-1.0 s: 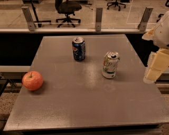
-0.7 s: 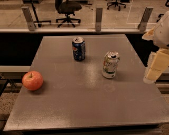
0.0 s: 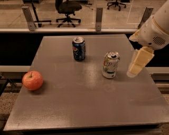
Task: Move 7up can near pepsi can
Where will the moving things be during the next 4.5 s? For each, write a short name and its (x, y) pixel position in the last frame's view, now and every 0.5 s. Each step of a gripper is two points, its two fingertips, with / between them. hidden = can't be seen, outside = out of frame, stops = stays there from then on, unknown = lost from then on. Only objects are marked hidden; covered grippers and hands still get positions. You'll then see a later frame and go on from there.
white and green 7up can: (111, 65) (111, 65) (111, 65) (110, 65) (110, 66) (108, 63) (103, 58) (98, 55) (95, 52) (94, 52)
robot gripper: (130, 75)/(130, 39) (123, 75)/(124, 41) (116, 75)/(117, 43) (110, 74)/(111, 46) (107, 69)/(107, 54) (104, 66)/(105, 51) (99, 60)/(101, 47) (95, 56)/(96, 44) (91, 53)/(93, 41) (90, 53)/(92, 41)

